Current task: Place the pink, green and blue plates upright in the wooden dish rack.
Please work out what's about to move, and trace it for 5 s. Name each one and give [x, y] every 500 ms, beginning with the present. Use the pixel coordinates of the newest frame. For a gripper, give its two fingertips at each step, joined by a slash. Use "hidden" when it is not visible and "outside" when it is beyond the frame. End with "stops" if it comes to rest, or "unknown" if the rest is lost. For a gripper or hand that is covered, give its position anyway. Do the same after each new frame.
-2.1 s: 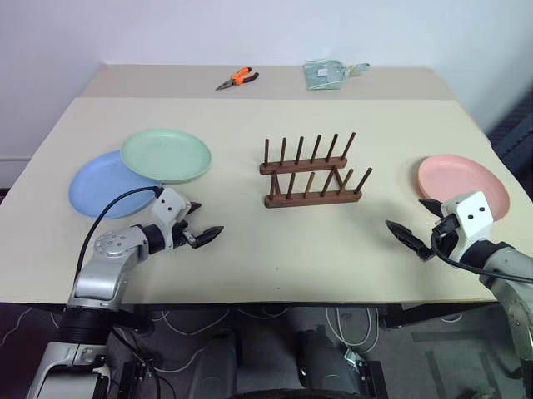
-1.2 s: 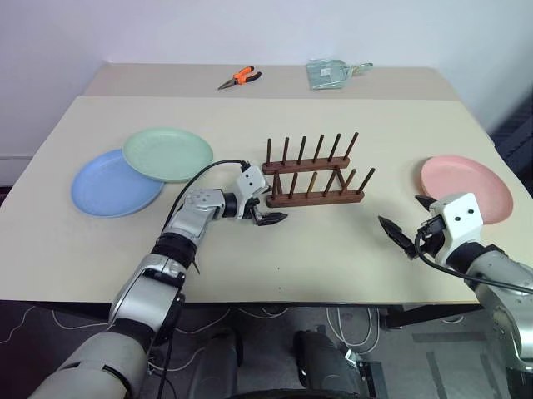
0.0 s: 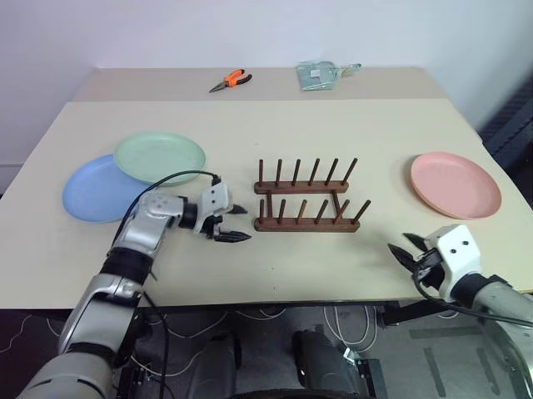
wooden dish rack: [307, 200] [318, 197] [313, 175] [301, 174] [305, 173] [304, 173] [307, 173] [309, 173] stops
pink plate: [456, 185] [470, 194] [464, 192] [451, 184] [460, 171] [448, 148] [409, 142] [371, 135] [365, 141] stops
green plate: [160, 159] [175, 156] [171, 157] [158, 161] [160, 160] [160, 159] [162, 158] [164, 157] [166, 155] [167, 154] [201, 135]
blue plate: [110, 188] [126, 181] [122, 184] [109, 191] [111, 189] [110, 189] [113, 187] [115, 186] stops
left gripper: [252, 237]/[248, 212] [279, 244]/[276, 231] [277, 217]/[270, 205] [242, 230]/[239, 218] [249, 228]/[245, 217] [257, 228]/[253, 215] [252, 227]/[247, 213] [248, 226]/[242, 210] [209, 193]/[199, 184] [142, 129]/[133, 147] [167, 121]/[163, 133]
right gripper: [387, 244]/[402, 233] [353, 234]/[370, 226] [366, 211]/[380, 202] [424, 219]/[444, 207] [431, 193]/[439, 184] [424, 162]/[431, 158] [400, 136]/[408, 134] [377, 110]/[385, 110] [350, 122]/[370, 109] [311, 157]/[340, 116] [297, 157]/[317, 126]

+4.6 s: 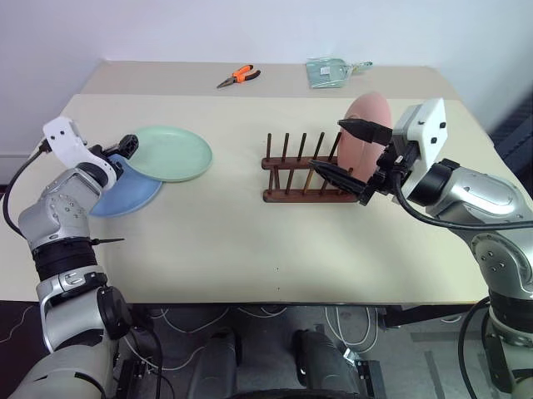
green plate: [167, 154] [210, 130] [253, 106] [280, 96] [297, 91] [322, 83] [325, 119] [322, 143] [320, 143] [326, 143] [320, 142]
blue plate: [117, 182] [116, 182] [115, 182] [113, 182] [113, 183] [115, 182] [114, 182] [112, 183] [112, 183] [134, 168] [201, 131]
left gripper: [134, 136]/[129, 151] [176, 117]/[171, 128] [217, 98]/[214, 105] [217, 65]/[213, 70] [199, 90]/[188, 88] [232, 187]/[215, 169] [241, 202]/[225, 181] [189, 185]/[175, 178] [101, 166]/[95, 179] [98, 172]/[96, 178] [157, 120]/[155, 125]
right gripper: [309, 160]/[337, 122] [294, 156]/[311, 127] [279, 151]/[285, 131] [272, 149]/[272, 138] [289, 127]/[293, 123] [315, 99]/[322, 98] [319, 114]/[336, 112] [305, 119]/[338, 99] [278, 132]/[313, 87] [260, 161]/[286, 114] [241, 178]/[251, 144]

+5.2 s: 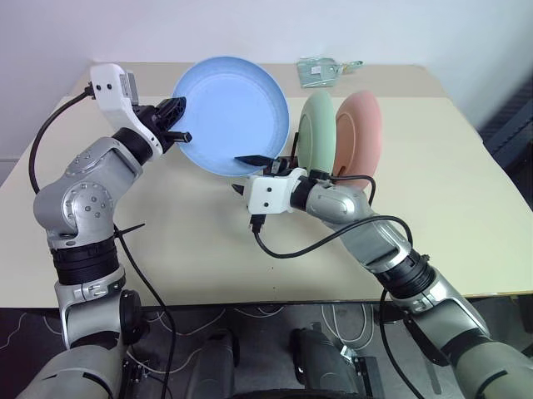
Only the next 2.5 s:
blue plate: [230, 116] [234, 122] [250, 54] [281, 101] [282, 124] [280, 142]
left gripper: [185, 98]/[182, 102] [198, 93]/[176, 99] [174, 152]/[145, 163] [228, 199]/[207, 182] [232, 212]/[212, 193] [239, 218]/[220, 199]
right gripper: [232, 185]/[234, 158] [230, 178]/[229, 171] [228, 93]/[247, 90] [272, 96]/[281, 97] [277, 108]/[285, 110] [270, 98]/[299, 96]

